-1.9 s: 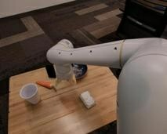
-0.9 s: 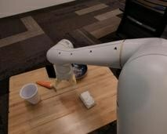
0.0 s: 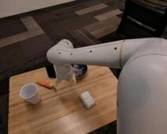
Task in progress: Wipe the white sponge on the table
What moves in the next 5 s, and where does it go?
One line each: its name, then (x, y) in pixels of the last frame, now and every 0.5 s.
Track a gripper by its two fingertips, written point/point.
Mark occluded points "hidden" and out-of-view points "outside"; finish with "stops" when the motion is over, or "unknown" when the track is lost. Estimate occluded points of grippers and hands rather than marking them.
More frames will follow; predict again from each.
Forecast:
robot's right gripper: (58, 88)/(74, 86) (58, 88)/(74, 86) (58, 88)/(74, 86) (58, 88)/(74, 86) (58, 88)/(74, 86) (58, 88)/(74, 86) (58, 88)/(74, 86) (60, 91)/(76, 88) (64, 96)/(80, 91) (74, 98)/(89, 92) (78, 99)/(92, 92)

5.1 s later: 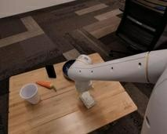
white sponge: (87, 100) (87, 100) (87, 100) (87, 100) (87, 100) (85, 100) (87, 97) (93, 98) (99, 102) (97, 106) (79, 102)
robot's right gripper: (78, 99)/(92, 92) (79, 100)/(93, 93) (77, 102)/(90, 94) (78, 103)/(91, 96) (83, 103)/(91, 98) (83, 101)/(84, 100) (84, 96)/(85, 96) (92, 99)/(93, 98) (101, 103)/(103, 102) (93, 105)/(95, 104) (76, 102)/(77, 101)

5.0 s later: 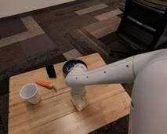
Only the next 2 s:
white sponge: (79, 102) (75, 96) (82, 96) (90, 96) (90, 97)
robot's right gripper: (76, 102)/(77, 101) (75, 96)/(76, 95) (83, 96)/(84, 96) (91, 96)/(92, 96) (88, 99)/(93, 95)

